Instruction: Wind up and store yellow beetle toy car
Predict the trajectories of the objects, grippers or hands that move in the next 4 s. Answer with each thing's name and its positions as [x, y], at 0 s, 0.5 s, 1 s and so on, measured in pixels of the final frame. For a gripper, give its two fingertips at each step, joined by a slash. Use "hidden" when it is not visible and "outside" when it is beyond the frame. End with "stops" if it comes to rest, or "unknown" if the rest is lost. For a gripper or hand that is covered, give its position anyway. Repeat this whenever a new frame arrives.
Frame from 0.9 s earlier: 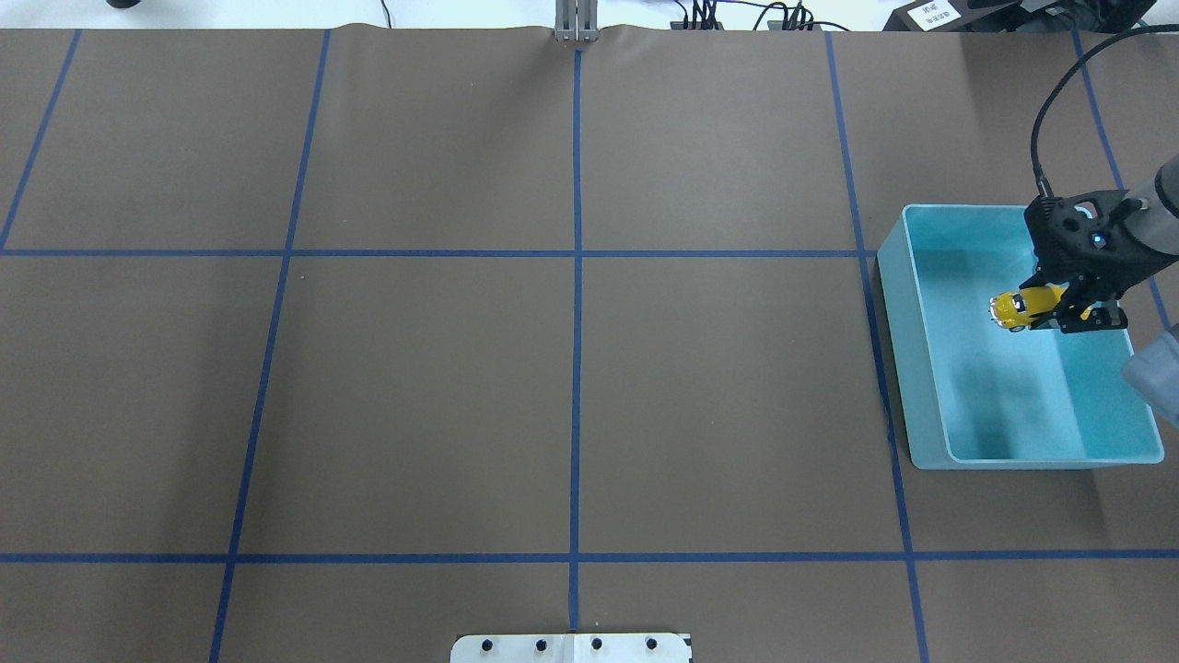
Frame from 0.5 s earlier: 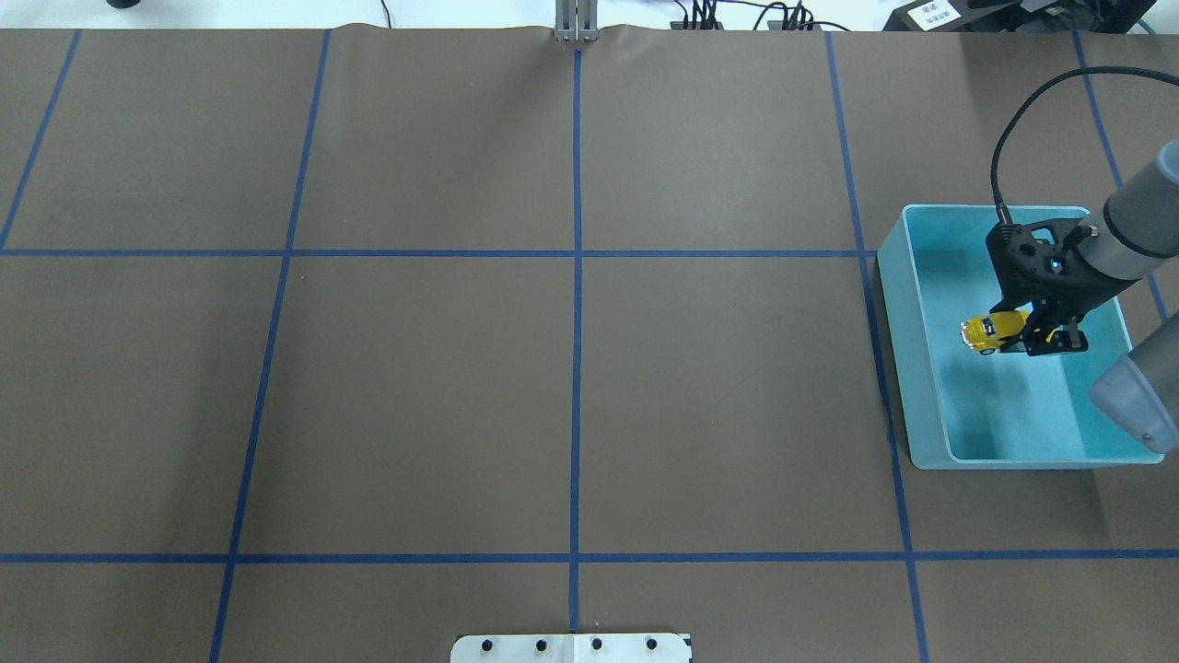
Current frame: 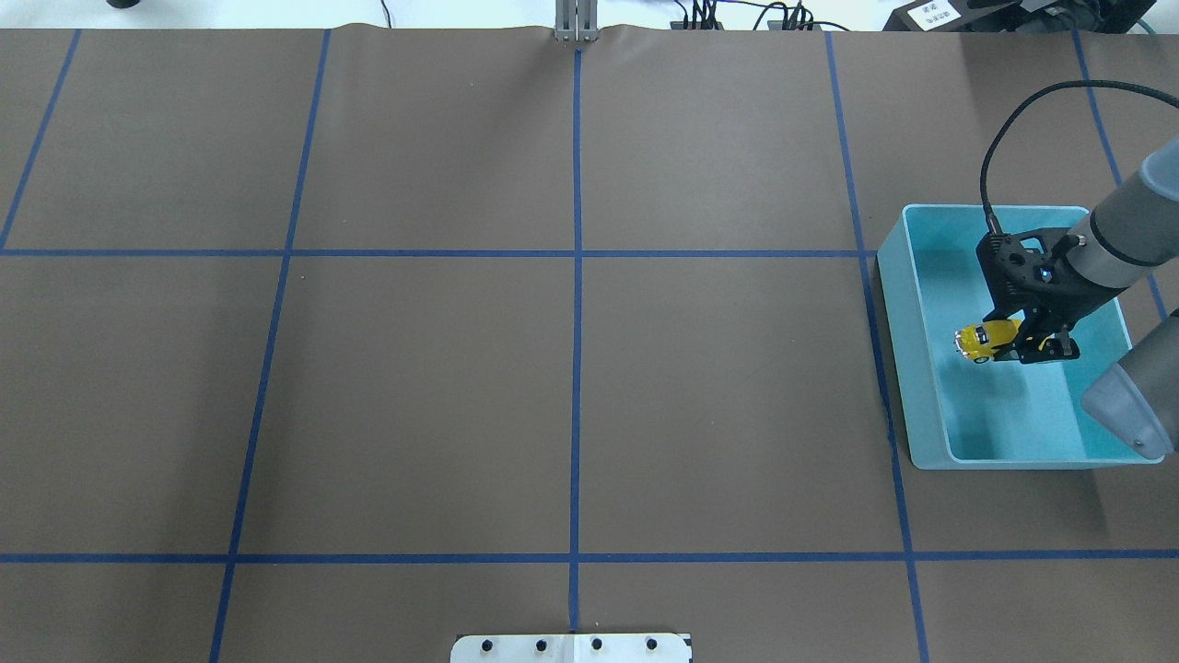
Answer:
robot's right gripper: [991, 355]/[981, 325] [996, 363]/[977, 307] [1011, 340]/[1002, 274] [1063, 237]/[1102, 183] outside outside outside stops

